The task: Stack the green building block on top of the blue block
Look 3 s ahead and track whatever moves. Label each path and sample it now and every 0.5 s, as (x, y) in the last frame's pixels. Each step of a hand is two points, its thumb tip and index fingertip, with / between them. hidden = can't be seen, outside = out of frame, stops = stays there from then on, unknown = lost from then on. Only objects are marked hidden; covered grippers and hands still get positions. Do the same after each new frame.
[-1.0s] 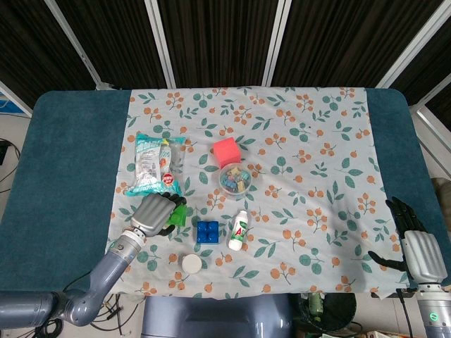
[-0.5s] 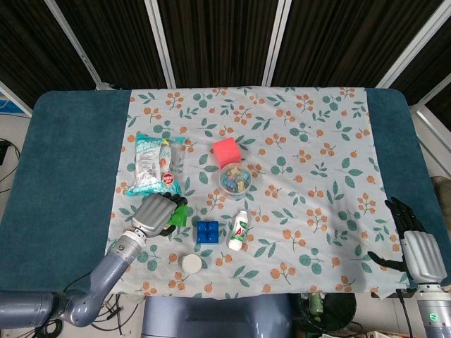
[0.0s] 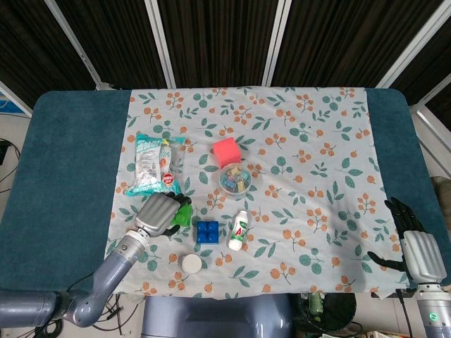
green building block: (181, 215) (199, 217) (207, 219) (208, 220) (206, 223) (205, 223) (203, 220)
left robot hand: (178, 226)/(190, 201) (196, 230)/(209, 203) (204, 231)/(217, 204) (206, 233)/(218, 206) (205, 235)/(217, 208) (204, 236)/(216, 209) (198, 229)/(214, 190)

